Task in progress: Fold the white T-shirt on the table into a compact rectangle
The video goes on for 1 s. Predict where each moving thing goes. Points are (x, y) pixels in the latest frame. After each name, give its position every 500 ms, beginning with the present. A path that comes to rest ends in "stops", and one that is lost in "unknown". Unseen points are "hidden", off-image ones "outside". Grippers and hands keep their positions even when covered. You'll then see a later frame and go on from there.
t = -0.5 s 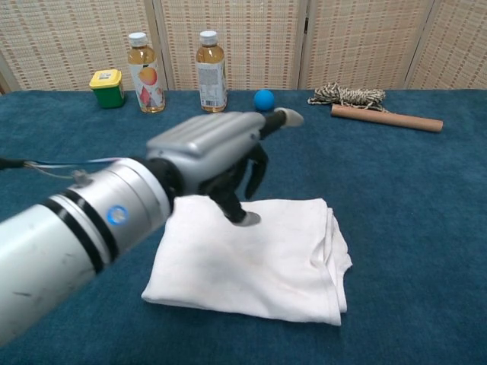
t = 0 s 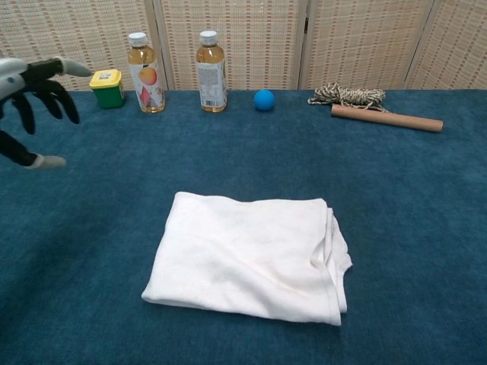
robot's left hand: (98, 131) outside outside

